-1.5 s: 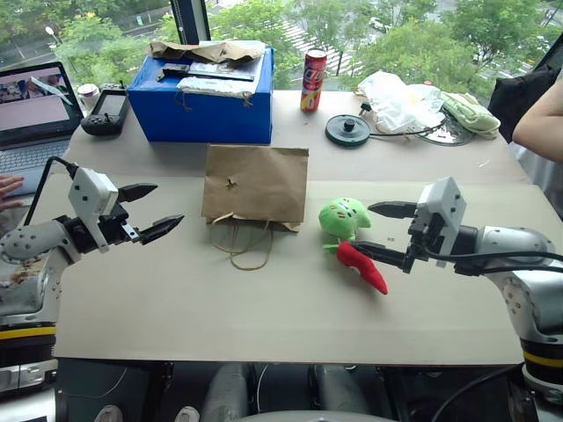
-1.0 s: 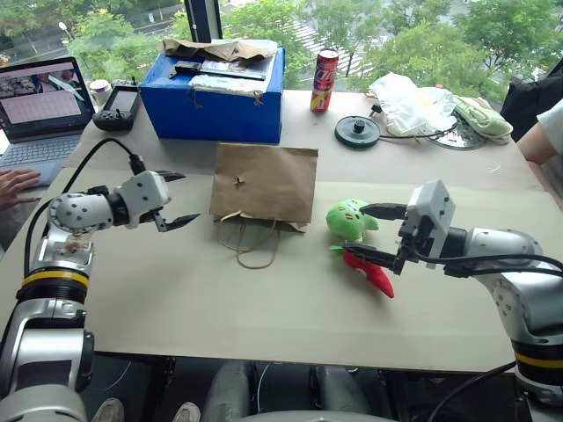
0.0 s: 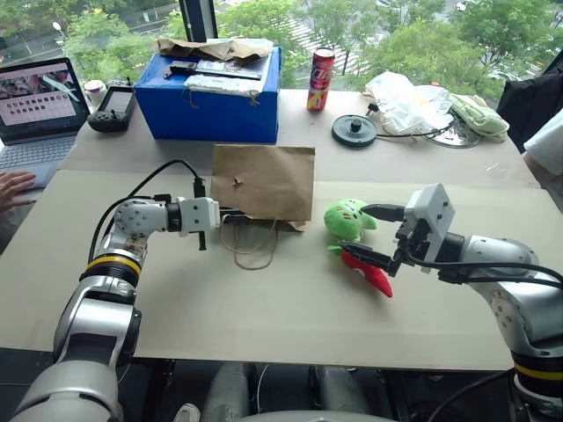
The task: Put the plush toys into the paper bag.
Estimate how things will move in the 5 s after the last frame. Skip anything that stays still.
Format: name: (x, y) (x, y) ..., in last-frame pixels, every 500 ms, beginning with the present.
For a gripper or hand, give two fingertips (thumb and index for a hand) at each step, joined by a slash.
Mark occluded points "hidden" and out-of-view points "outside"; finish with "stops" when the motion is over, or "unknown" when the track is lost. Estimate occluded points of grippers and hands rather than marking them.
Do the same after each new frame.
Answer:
brown paper bag: (261, 187) (256, 192) (250, 198) (252, 198) (257, 197) (261, 195) (263, 193) (264, 190) stops
green plush toy: (348, 219) (346, 219) (344, 218) (343, 218) (342, 218) (341, 217) (341, 217) (340, 217) (338, 219) (337, 217) (351, 206)
left gripper: (244, 211)/(245, 215) (236, 205)/(237, 209) (228, 200)/(229, 203) (232, 192)/(234, 196) (238, 181)/(240, 185) (243, 169)/(245, 174) (245, 166)/(247, 171) stops
right gripper: (360, 209)/(339, 244) (344, 214)/(323, 247) (329, 220)/(307, 249) (306, 226)/(293, 244) (292, 229)/(282, 243) (277, 233)/(272, 243) (295, 227)/(287, 237) (329, 215)/(316, 229) (344, 209)/(331, 225) (340, 209)/(334, 224) (356, 201)/(351, 216)
human hand: (34, 202)/(35, 181) (33, 203)/(34, 182) (31, 205)/(34, 183) (27, 204)/(28, 184) (21, 202)/(21, 186) (15, 201)/(14, 189) (14, 201)/(13, 188) (13, 198)/(13, 184) (13, 194)/(13, 179) stops

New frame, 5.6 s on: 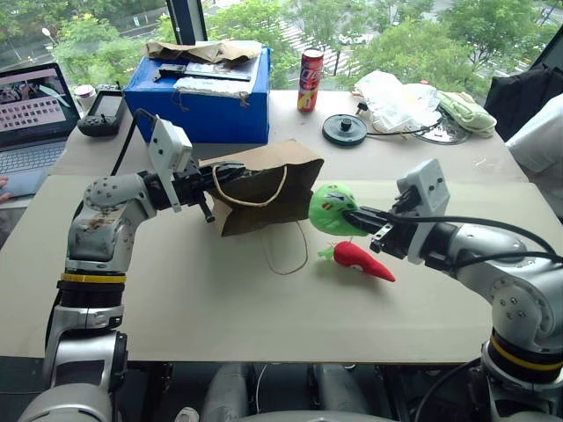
green plush toy: (335, 210) (287, 209) (282, 177) (271, 183) (268, 183) (271, 185) stops
red chili plush toy: (356, 259) (361, 263) (358, 260) (360, 260) (357, 258) (359, 259) (350, 236) (313, 202) (271, 199) (251, 194) (254, 198)
right gripper: (347, 208)/(342, 215) (296, 203)/(291, 210) (291, 170)/(285, 180) (299, 156)/(287, 171) (385, 245)/(362, 271) (384, 267)/(370, 285) (369, 251)/(364, 257) (332, 218)/(327, 223) (282, 205)/(277, 213) (251, 201)/(244, 215) (271, 227)/(258, 250)
human hand: (11, 195)/(8, 179) (17, 193)/(15, 178) (20, 192)/(19, 176) (41, 165)/(41, 153) (54, 148)/(53, 138) outside outside outside (3, 178)/(6, 168) outside outside

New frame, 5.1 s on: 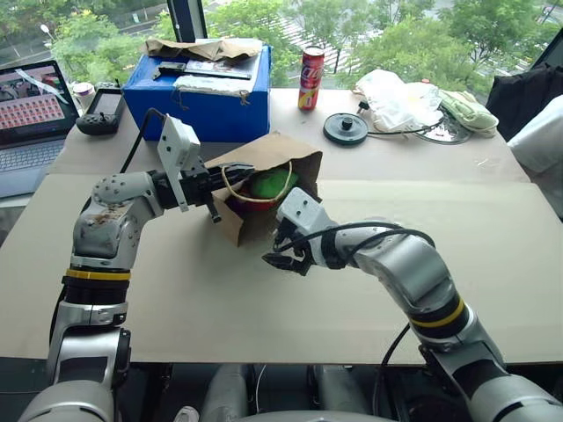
brown paper bag: (266, 187) (267, 188) (270, 181) (283, 186) (296, 195) (298, 197) (300, 199) (301, 198) (303, 198) stops
green plush toy: (273, 186) (274, 185) (278, 179) (287, 184) (295, 193) hidden (304, 199) (304, 199) (304, 199) hidden hidden
red chili plush toy: (255, 199) (257, 200) (265, 193) hidden hidden hidden hidden hidden (301, 204) hidden hidden
left gripper: (253, 165)/(255, 170) (253, 165)/(255, 170) (257, 162)/(259, 166) (274, 154)/(277, 158) (285, 155)/(287, 158) (271, 162)/(280, 174) (259, 166)/(280, 190) (257, 179)/(277, 205) (255, 193)/(274, 220) (261, 198)/(276, 220) (270, 201)/(279, 212)
right gripper: (275, 232)/(261, 257) (272, 234)/(264, 248) (285, 220)/(282, 226) (305, 192)/(301, 196) (309, 180)/(305, 184) (314, 183)/(299, 198) (327, 181)/(299, 208) (314, 197)/(296, 213) (300, 213)/(293, 219) (293, 208)/(289, 212) (290, 205)/(286, 209)

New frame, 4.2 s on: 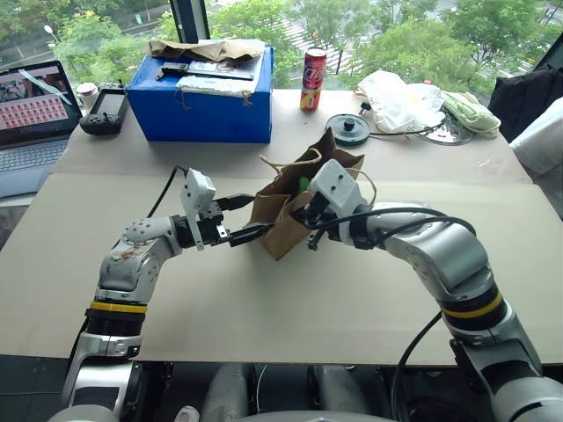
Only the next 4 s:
brown paper bag: (303, 196) (303, 195) (304, 194) (302, 196) (297, 203) (291, 210) (292, 247) (290, 253) (289, 252)
green plush toy: (304, 196) hidden hidden hidden hidden hidden hidden (313, 258) (313, 258)
left gripper: (255, 197)/(274, 224) (265, 200)/(277, 217) (274, 202)/(280, 210) (273, 204)/(277, 208) (262, 207)/(264, 210) (250, 210)/(252, 213) (254, 240)/(256, 243) (244, 233)/(254, 263) (218, 198)/(219, 233)
right gripper: (296, 210)/(290, 214) (292, 207)/(287, 211) (288, 204)/(284, 208) (300, 199)/(297, 202) (334, 188)/(331, 192) (367, 178)/(365, 181) (380, 191)/(378, 195) (379, 206)/(378, 209) (379, 211)/(378, 214)

